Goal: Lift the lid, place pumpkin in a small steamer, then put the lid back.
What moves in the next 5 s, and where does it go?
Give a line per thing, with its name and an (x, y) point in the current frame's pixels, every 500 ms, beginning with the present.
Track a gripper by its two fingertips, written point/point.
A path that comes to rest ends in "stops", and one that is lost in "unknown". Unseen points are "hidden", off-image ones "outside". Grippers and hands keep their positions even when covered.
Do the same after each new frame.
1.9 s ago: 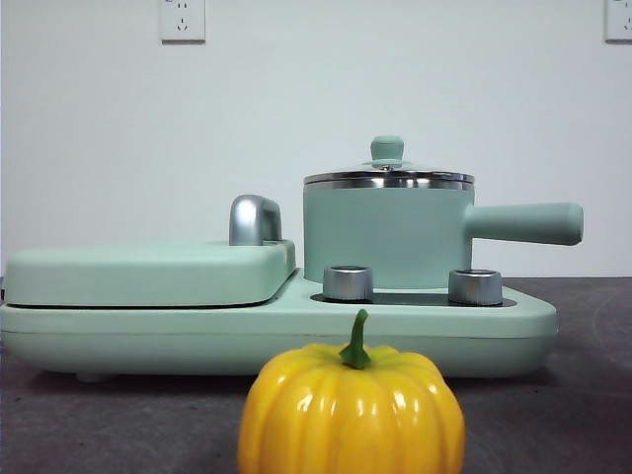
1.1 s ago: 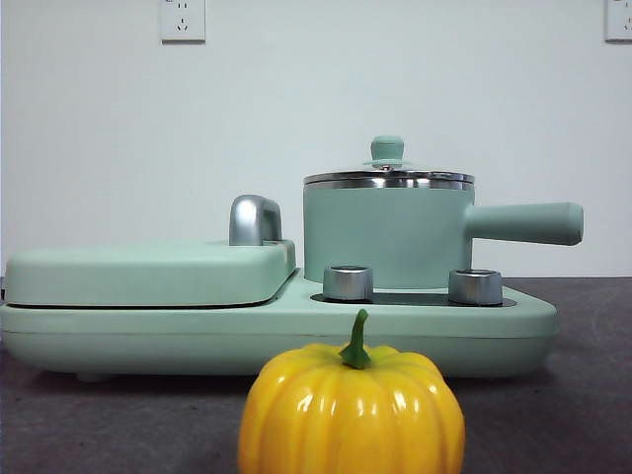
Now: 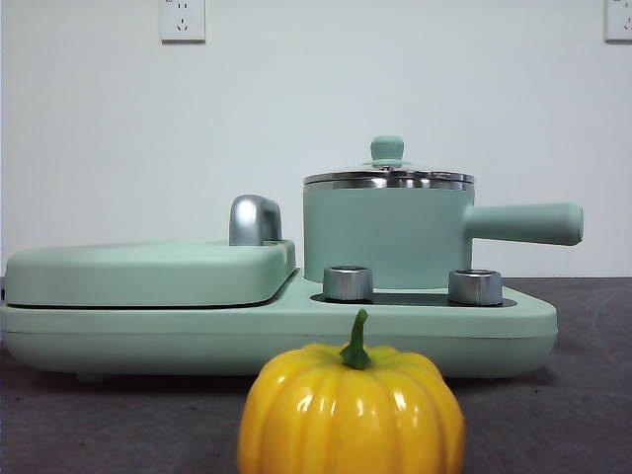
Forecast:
glass lid with green knob: (389, 169) (389, 169) (389, 169) (389, 169) (389, 169) (389, 169) (389, 169) (390, 169) (390, 169) (391, 168) (389, 118)
left gripper: outside outside outside (222, 43)/(276, 0) (304, 101)/(362, 62) (365, 129)/(426, 104) (370, 153)/(422, 140) (377, 161)/(407, 155) (380, 153)/(413, 149) (381, 153)/(413, 150) (378, 98)/(411, 92)

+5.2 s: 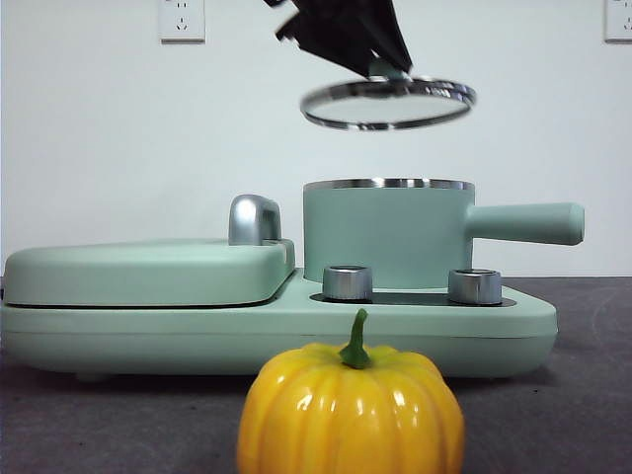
glass lid with green knob: (388, 100) (283, 53) (208, 54) (190, 58) (190, 57) (191, 57) (191, 58) (184, 60) stops
yellow toy pumpkin: (352, 415) (352, 415) (352, 415) (352, 415) (352, 415) (351, 415) (339, 420) (348, 273) (366, 157) (380, 135) (383, 207)
left gripper: (376, 78)/(410, 70) (272, 30)/(305, 22) (198, 31)/(231, 27) (180, 35)/(214, 32) (179, 35)/(213, 32) (179, 35)/(213, 33) (179, 35)/(213, 33) (172, 36)/(206, 34) stops
right gripper: outside outside (308, 59)/(418, 147) (260, 249)/(413, 282) (258, 393)/(416, 362) (248, 472)/(413, 407) (259, 472)/(403, 419) (276, 294)/(410, 272) (310, 158)/(419, 163) (337, 135)/(425, 148) (343, 204)/(425, 215)

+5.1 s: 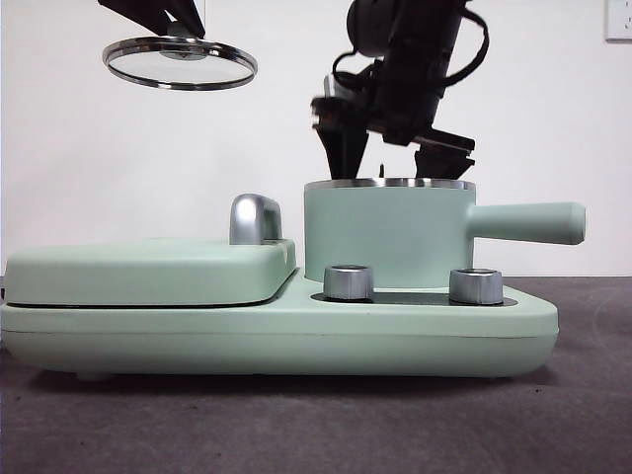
glass lid with green knob: (180, 61) (181, 64) (184, 76) (185, 78) (194, 77) (209, 75) (279, 80) (362, 120) (385, 139) (386, 155) (387, 165)
left gripper: (169, 39)/(203, 37) (170, 42)/(204, 40) (172, 53)/(207, 52) (173, 56)/(208, 54) (182, 53)/(217, 51) (196, 50)/(230, 47) (262, 54)/(298, 49) (347, 96)/(385, 89) (373, 117)/(408, 111) (375, 136)/(408, 131) (375, 148)/(408, 144)
right gripper: (344, 212)/(425, 223) (347, 235)/(427, 243) (342, 243)/(423, 249) (339, 238)/(431, 246) (350, 168)/(440, 179) (369, 68)/(449, 82) outside outside outside outside outside

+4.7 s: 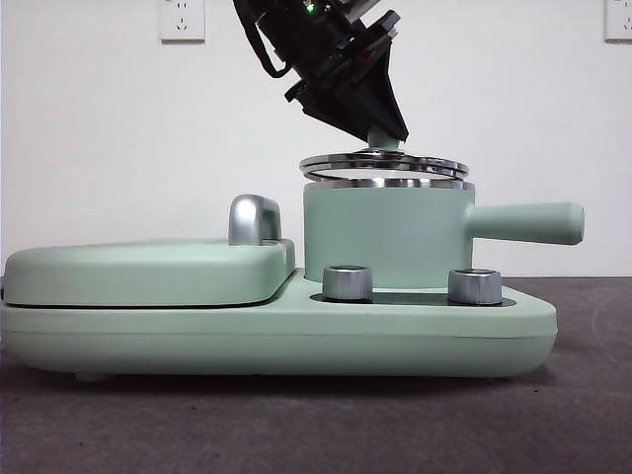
left gripper: (373, 144)/(406, 139) (376, 151)/(409, 147) (376, 152)/(409, 149) (379, 154)/(413, 152) (353, 160)/(408, 133) outside outside outside outside outside outside

